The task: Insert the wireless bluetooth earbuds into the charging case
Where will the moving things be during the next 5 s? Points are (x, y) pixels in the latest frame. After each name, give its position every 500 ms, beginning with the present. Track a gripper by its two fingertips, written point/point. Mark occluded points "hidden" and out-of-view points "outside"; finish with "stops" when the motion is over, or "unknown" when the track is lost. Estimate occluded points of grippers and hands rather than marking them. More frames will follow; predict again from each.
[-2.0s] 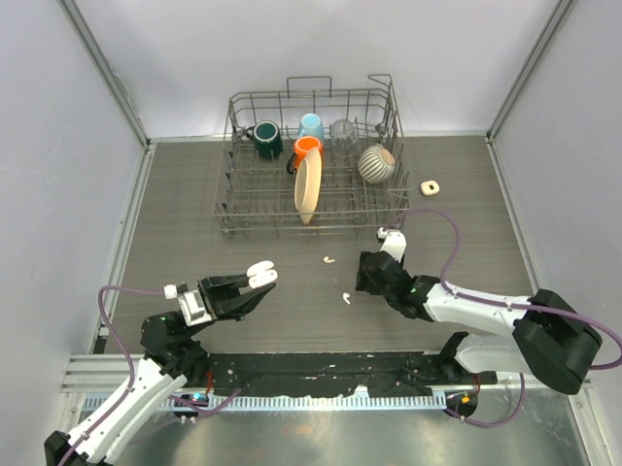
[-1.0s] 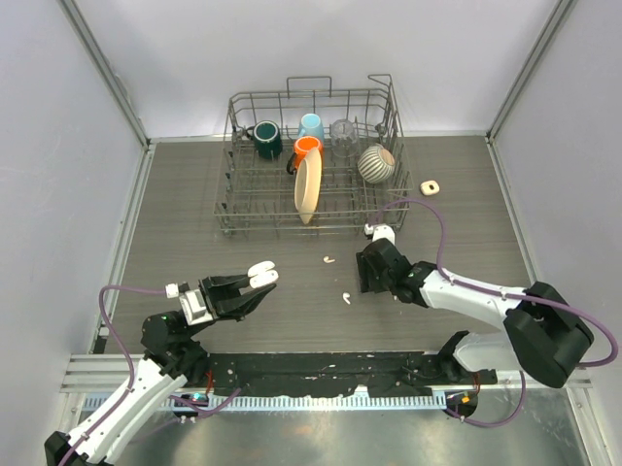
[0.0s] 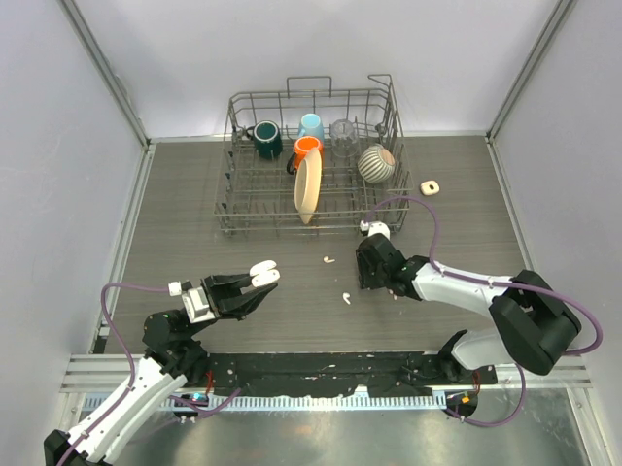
white earbud: hidden hidden hidden hidden hidden hidden hidden (329, 246) (302, 249) (285, 253) (274, 259)
robot's right gripper: (361, 279)/(372, 277) (362, 280)/(372, 278) (362, 280)/(371, 278) (362, 280)/(371, 278) (363, 280)/(370, 279) (363, 279)/(369, 278) (355, 258)/(361, 257) (332, 245)/(339, 242) (297, 248)/(304, 244) (282, 253)/(288, 248) (271, 260)/(277, 255)

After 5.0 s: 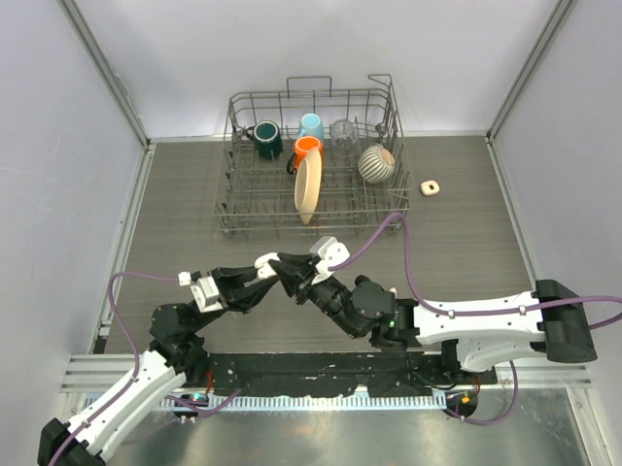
robot's right gripper: (270, 260)/(276, 255) (268, 261)/(274, 255) (271, 261)/(277, 256) (271, 265)/(276, 259) (271, 268)/(276, 262) (274, 264)/(279, 258) (275, 265)/(280, 258) (273, 271)/(278, 264) (273, 265)/(301, 242) (284, 244)/(304, 233) (270, 266)/(280, 263)

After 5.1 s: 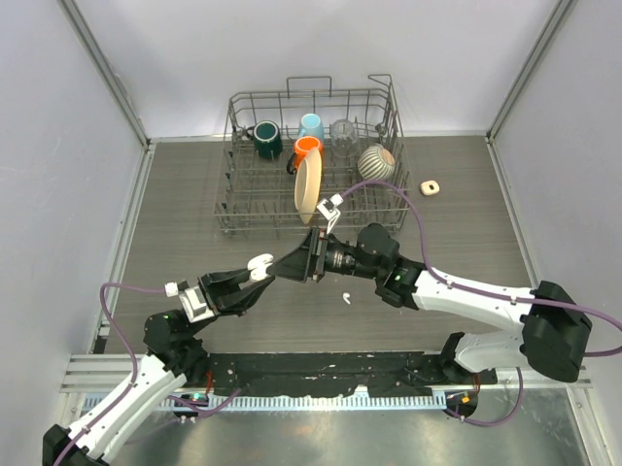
robot's right gripper: (268, 270)/(276, 267) (266, 270)/(269, 270) (266, 271)/(269, 270) (268, 270)/(273, 267) (274, 266)/(285, 258) (313, 249)/(331, 245) (336, 290)/(355, 289) (340, 294)/(356, 292) stops

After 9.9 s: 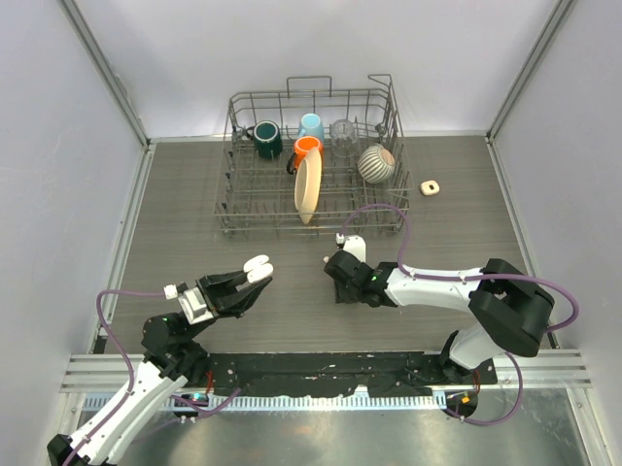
white earbud: hidden hidden hidden hidden hidden (318, 250) (297, 253) (268, 258) (257, 261) (252, 262) (251, 262)
robot's right gripper: (340, 294)/(351, 292) (341, 295)/(352, 293) (343, 295)/(349, 293) (339, 285)/(345, 284) (339, 261)/(344, 260) (320, 253)/(325, 250) (286, 256)/(291, 251) (262, 261)/(266, 256) (254, 265)/(258, 260) (249, 264)/(253, 259) (247, 265)/(251, 260)

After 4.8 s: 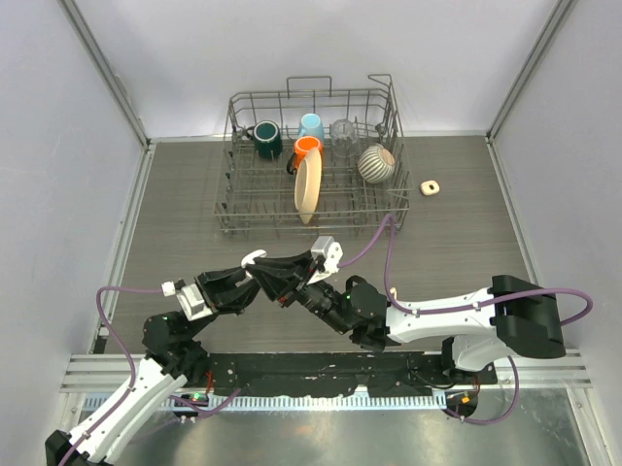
robot's right gripper: (247, 265)/(252, 260) (247, 265)/(252, 260) (250, 265)/(255, 259) (250, 265)/(255, 259) (263, 266)/(268, 259) (335, 263)/(341, 262) (351, 306)/(356, 306) (343, 308)/(349, 308) (335, 307)/(345, 305) stops

